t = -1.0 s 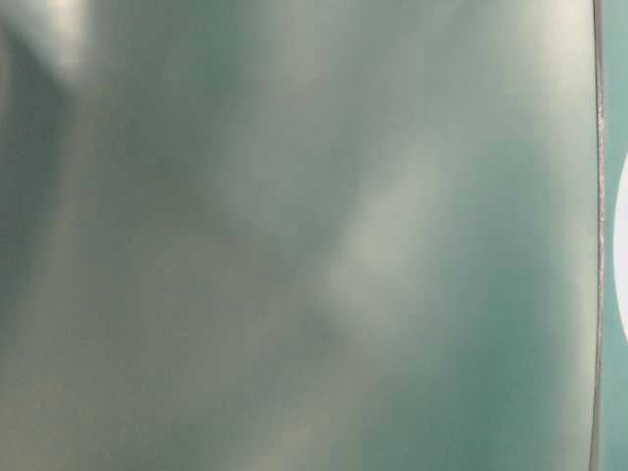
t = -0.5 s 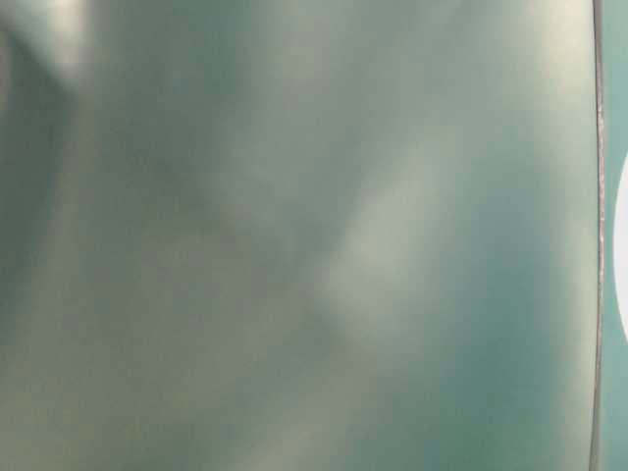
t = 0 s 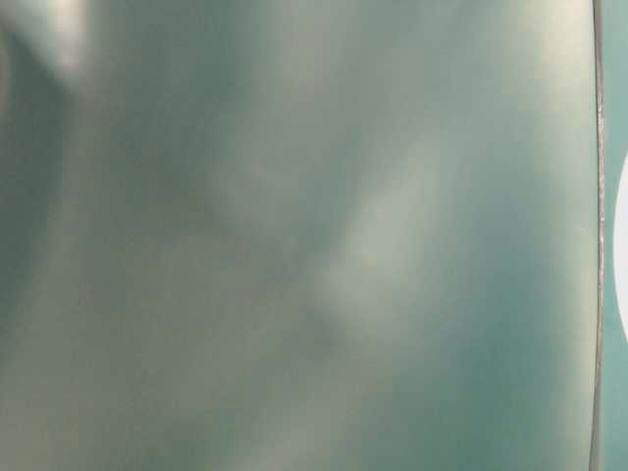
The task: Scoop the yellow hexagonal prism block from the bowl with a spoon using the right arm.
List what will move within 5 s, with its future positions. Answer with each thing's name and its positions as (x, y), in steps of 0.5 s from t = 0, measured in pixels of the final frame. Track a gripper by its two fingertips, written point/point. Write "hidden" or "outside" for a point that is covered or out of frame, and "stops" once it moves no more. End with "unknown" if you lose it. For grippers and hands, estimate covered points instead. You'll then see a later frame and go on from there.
red plastic spoon: hidden hidden hidden hidden hidden hidden hidden hidden hidden (561, 94) (579, 105)
black robot gripper: outside outside outside outside outside outside outside outside outside (520, 45)/(523, 39) (551, 95)/(550, 89)

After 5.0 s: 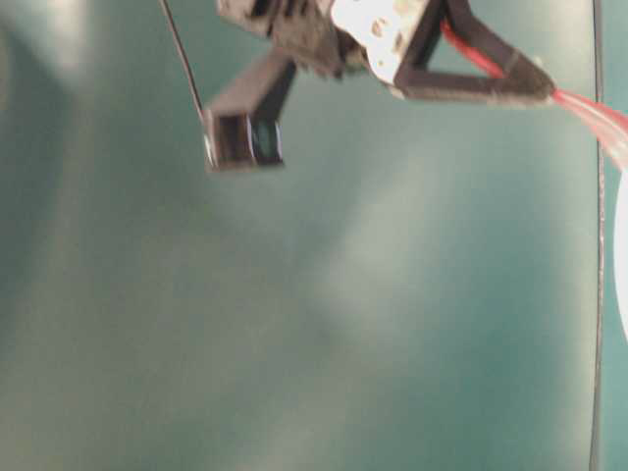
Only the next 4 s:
red plastic spoon: (579, 105) (609, 116) (621, 141) (622, 180) (620, 224) (609, 251) (559, 260) (486, 246) (412, 233)
yellow hexagonal prism block: hidden hidden hidden hidden hidden hidden (583, 341) (498, 308) (412, 275)
black robot gripper: (551, 95)/(551, 89) (606, 114)/(604, 109) (626, 145)/(626, 140) (626, 185)/(626, 180) (624, 229)/(624, 224) (595, 247)/(598, 242) (529, 235)/(534, 229) (458, 209)/(466, 203) (386, 184)/(398, 178)

